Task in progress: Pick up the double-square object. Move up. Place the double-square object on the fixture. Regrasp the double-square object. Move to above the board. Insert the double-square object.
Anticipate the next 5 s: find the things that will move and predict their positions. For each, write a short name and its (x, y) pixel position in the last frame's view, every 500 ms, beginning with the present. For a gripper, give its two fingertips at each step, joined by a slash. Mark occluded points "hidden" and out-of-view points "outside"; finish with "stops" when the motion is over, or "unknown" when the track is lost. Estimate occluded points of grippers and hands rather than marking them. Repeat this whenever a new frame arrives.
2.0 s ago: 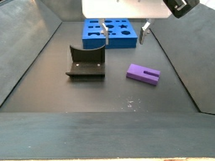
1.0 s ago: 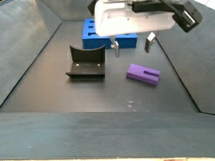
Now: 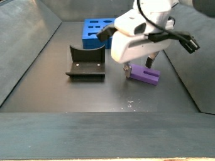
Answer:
purple double-square block: (143, 74) (143, 75) (143, 74) (143, 73) (145, 66) (147, 56) (147, 40) (147, 25) (144, 12) (131, 7) (118, 3)
gripper: (129, 76)/(146, 69) (135, 76)/(142, 72) (134, 75)/(141, 71) (135, 74)/(142, 70) (136, 66)/(143, 62) (138, 56)/(145, 52) (139, 44)/(147, 41) (143, 27)/(152, 24) (131, 11)/(142, 11) (120, 4)/(132, 4) (109, 2)/(122, 2)

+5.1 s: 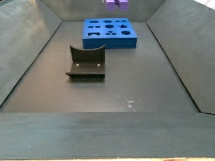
purple double-square block: (116, 2) (106, 10) (96, 17) (87, 16) (88, 33) (87, 51) (86, 58) stops
gripper: (107, 2)/(120, 2) (97, 14)/(110, 15) (88, 15)/(101, 15) (80, 14)/(93, 15) (81, 29)/(93, 29) (81, 48)/(92, 48) (81, 55)/(92, 55) (73, 47)/(97, 48) (69, 29)/(96, 30) (69, 7)/(97, 6) (70, 5)/(98, 3)

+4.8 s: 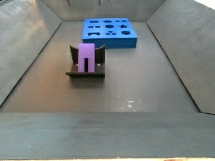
purple double-square block: (86, 58) (86, 58) (86, 58) (86, 58) (86, 58) (86, 58) (86, 58) (86, 58) (86, 58) (80, 48) (72, 34)
gripper: (70, 4)/(98, 3) (70, 6)/(98, 4) (70, 7)/(98, 5) (70, 6)/(100, 4) (70, 5)/(100, 3) (70, 5)/(100, 3) (74, 26)/(102, 23) (76, 42)/(102, 40) (77, 54)/(101, 52) (78, 48)/(90, 47) (66, 29)/(79, 28)

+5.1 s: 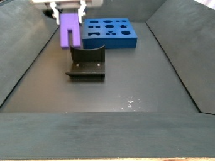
purple double-square block: (70, 31) (62, 11) (60, 2) hidden hidden hidden hidden (104, 0) (100, 2) (96, 10) (96, 15)
gripper: (63, 23)/(76, 23) (53, 1)/(68, 0) outside outside outside outside outside outside outside (91, 9)/(99, 9) (92, 11)/(100, 12)

